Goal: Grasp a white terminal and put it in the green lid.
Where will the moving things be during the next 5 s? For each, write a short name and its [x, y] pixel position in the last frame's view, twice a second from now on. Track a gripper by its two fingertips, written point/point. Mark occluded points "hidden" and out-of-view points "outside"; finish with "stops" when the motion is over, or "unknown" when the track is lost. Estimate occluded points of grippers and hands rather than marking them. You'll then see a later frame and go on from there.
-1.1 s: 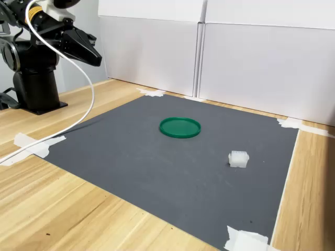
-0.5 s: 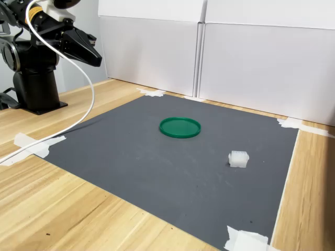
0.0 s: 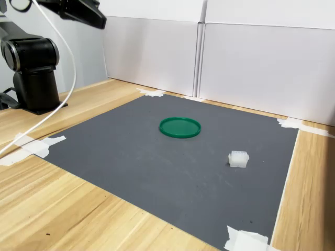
white plastic terminal: [239, 159] [239, 159] [239, 159] [239, 159] [239, 159] [239, 159] [239, 159] [239, 159] [239, 159] [239, 156] [239, 152]
black robot gripper: [104, 24]/[104, 22] [141, 27]/[140, 26] [177, 30]/[176, 29] [211, 51]/[209, 50] [230, 78]/[218, 71] [254, 100]/[233, 87] [254, 140]/[233, 120] [247, 161]/[228, 139] [244, 170]/[227, 147] [242, 169]/[229, 151] [241, 161]/[233, 149]

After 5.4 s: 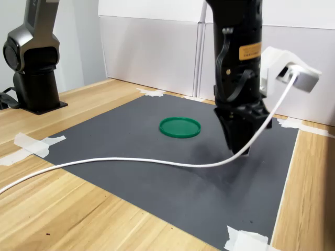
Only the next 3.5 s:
white plastic terminal: [240, 148] [215, 127] [190, 105] [178, 106] [175, 119] [173, 123] stops
black robot gripper: [241, 154]/[236, 148] [216, 131]/[212, 127] [192, 109]/[187, 106] [180, 110]/[176, 107] [185, 118]/[174, 112] [202, 104]/[182, 100] [199, 7]/[181, 0] outside

